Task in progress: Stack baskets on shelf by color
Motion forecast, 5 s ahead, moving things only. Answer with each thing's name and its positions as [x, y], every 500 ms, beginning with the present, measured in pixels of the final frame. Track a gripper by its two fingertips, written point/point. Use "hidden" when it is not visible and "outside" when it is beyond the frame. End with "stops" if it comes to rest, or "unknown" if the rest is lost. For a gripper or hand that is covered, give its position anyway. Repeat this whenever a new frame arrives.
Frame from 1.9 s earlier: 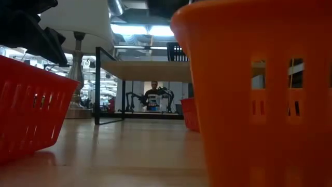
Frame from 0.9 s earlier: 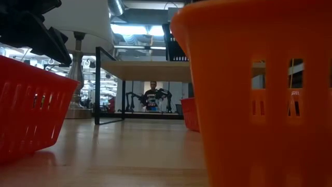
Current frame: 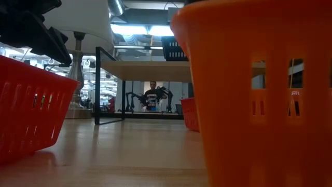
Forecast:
red plastic basket: [29, 108] [29, 108] [29, 108] [92, 112] [156, 115] [194, 117] stops
left gripper: [68, 65]/[72, 62] [29, 45]/[53, 32] outside outside outside [103, 79]/[118, 76] [94, 43]/[107, 40] [89, 21]/[101, 18] outside outside outside

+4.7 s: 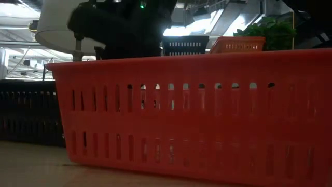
black plastic basket: [58, 113] [58, 113] [101, 17] [173, 3] [187, 4] [201, 5] [197, 13] [182, 25] [185, 25] [184, 30] [185, 44]
right gripper: [122, 101]/[135, 103] [122, 101]/[130, 103] [129, 21]/[135, 22] outside outside [220, 4]/[224, 5] [213, 11]/[216, 12] [200, 22]/[203, 23] [202, 23]/[205, 24] [200, 27]/[203, 28] [197, 27]/[206, 30]

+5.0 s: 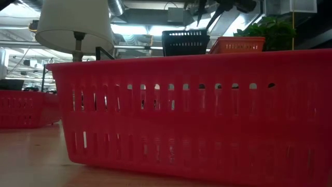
red plastic basket: [27, 109] [27, 109] [27, 109] [27, 109] [27, 109] [27, 109] [26, 110] hidden hidden [129, 42] [129, 48]
left gripper: outside outside outside [0, 68]/[11, 71] [0, 84]/[10, 84] [0, 100]/[8, 97] [0, 108]/[4, 105] outside outside [123, 43]/[126, 41] [122, 52]/[125, 50]

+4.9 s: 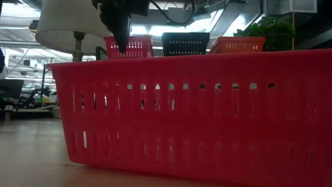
red plastic basket: [196, 117] [196, 117] [196, 117] [196, 117] [180, 116] [100, 110] [99, 111] [99, 111] [99, 111] [87, 83] hidden
left gripper: [122, 52]/[125, 50] outside outside outside [123, 29]/[145, 29] [80, 94]/[96, 92] [86, 63]/[95, 66] [140, 58]/[146, 55] [129, 95]/[135, 92] [74, 94]/[79, 89] outside

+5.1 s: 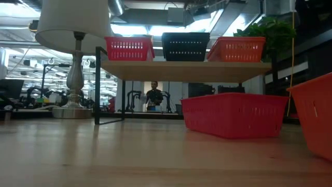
red plastic basket: hidden [123, 20] [130, 31] [129, 40] [129, 46] stops
red plastic basket: [234, 115] [234, 115] [234, 115] [234, 115] [234, 115] [223, 115] [178, 114] [178, 114] [178, 114] [178, 114] [164, 111]
left gripper: outside [119, 19]/[121, 17] [122, 30]/[125, 27] [118, 21]/[129, 28] [118, 10]/[133, 24] outside outside outside outside [153, 99]/[162, 99] [141, 123]/[146, 119]
right gripper: outside outside outside outside outside [291, 92]/[299, 92] [221, 106]/[227, 109] outside outside outside outside

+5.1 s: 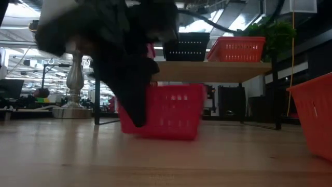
red plastic basket: [160, 111] hidden hidden [133, 24] [135, 33] [135, 33] [135, 35] [135, 39] [135, 42] stops
orange plastic basket: [317, 115] [317, 115] [317, 115] [317, 115] [317, 115] [317, 115] [317, 115] [317, 115] [317, 115] [312, 116] [305, 117]
left gripper: [139, 127]/[143, 123] outside outside [123, 25]/[126, 23] [124, 33]/[127, 30] [118, 30]/[126, 33] outside outside outside outside outside

